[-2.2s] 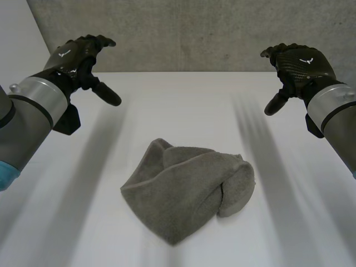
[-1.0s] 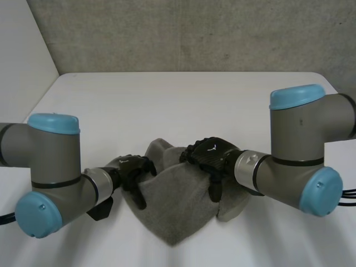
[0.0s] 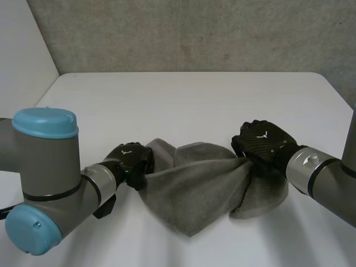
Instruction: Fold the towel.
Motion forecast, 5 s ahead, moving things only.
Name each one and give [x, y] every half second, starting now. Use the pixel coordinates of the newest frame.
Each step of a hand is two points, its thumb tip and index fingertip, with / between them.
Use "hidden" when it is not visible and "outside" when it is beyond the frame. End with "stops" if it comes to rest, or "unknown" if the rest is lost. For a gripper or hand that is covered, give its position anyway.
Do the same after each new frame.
gray towel: [209, 185] [210, 155] [201, 155] [191, 155] [186, 154] [184, 153] [182, 151] [185, 149] [188, 146] [191, 143] [194, 143]
left robot hand: [141, 184]/[150, 172] [139, 137]/[145, 123] [142, 167]/[153, 145] [144, 196]/[161, 167] [139, 205]/[157, 173] [128, 200]/[146, 168] [117, 195]/[135, 162] [120, 186]/[134, 162] [122, 177]/[133, 161] [123, 168]/[131, 159] [114, 156]/[121, 148]
right robot hand: [249, 165]/[239, 155] [245, 120]/[233, 108] [252, 140]/[235, 111] [258, 159]/[237, 115] [260, 167]/[238, 124] [260, 167]/[239, 137] [259, 167]/[240, 150] [266, 160]/[250, 144] [274, 152]/[260, 137] [281, 145]/[270, 131] [289, 144]/[276, 129]

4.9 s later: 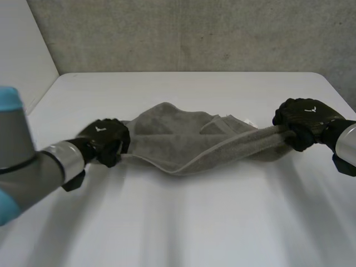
gray towel: [192, 141] [200, 151] [198, 161] [200, 166] [200, 141] [208, 48] [226, 102] [257, 116] [251, 135] [234, 157] [210, 69]
left robot hand: [117, 161]/[125, 152] [101, 136]/[108, 130] [104, 156]/[112, 149] [105, 165]/[112, 158] [103, 169]/[111, 162] outside [127, 163]/[142, 127] [163, 168]/[181, 127] [149, 149]/[161, 121] [119, 123]/[124, 114] outside
right robot hand: [289, 141]/[278, 126] [286, 157]/[268, 140] [285, 183]/[267, 163] [288, 186]/[271, 170] [288, 185]/[273, 175] outside [281, 127]/[271, 115] [289, 73]/[276, 61] [297, 87]/[285, 74] [303, 120]/[294, 108] outside

